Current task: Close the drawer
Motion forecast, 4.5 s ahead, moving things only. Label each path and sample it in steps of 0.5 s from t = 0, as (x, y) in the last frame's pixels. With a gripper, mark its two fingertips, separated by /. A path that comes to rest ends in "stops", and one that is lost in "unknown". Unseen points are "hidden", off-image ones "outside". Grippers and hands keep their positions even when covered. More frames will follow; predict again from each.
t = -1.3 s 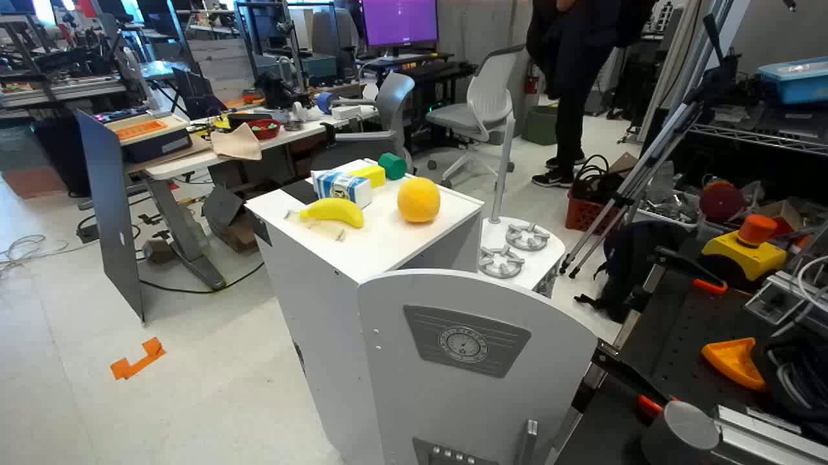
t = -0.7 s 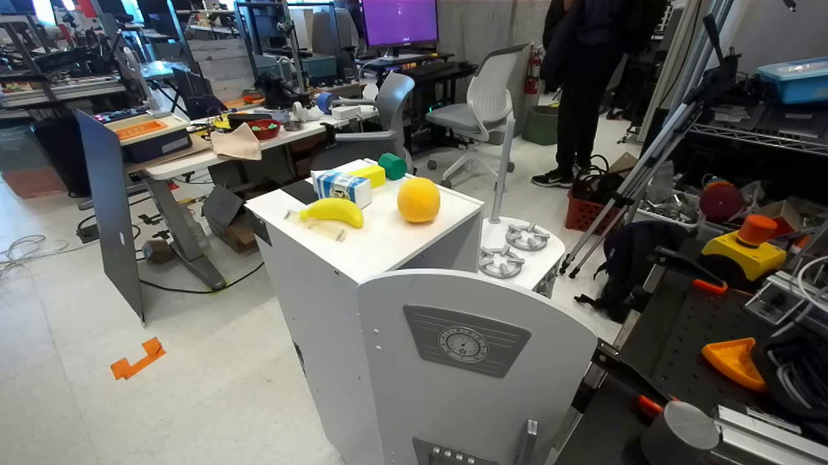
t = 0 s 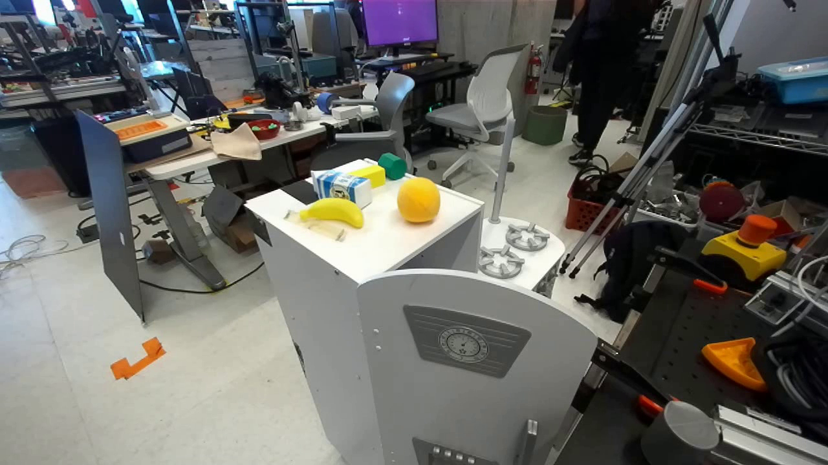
grey toy fridge door: (468, 395) (468, 395) (468, 395) (468, 395) (468, 395) (468, 395) (466, 380) (455, 354) (438, 331) (428, 319)
black robot gripper: outside outside outside (673, 167)/(677, 127) (615, 226)/(627, 171) (552, 294)/(571, 224) (539, 272)/(561, 201) (552, 193)/(575, 131) (572, 115)/(586, 66) (582, 74)/(593, 31)

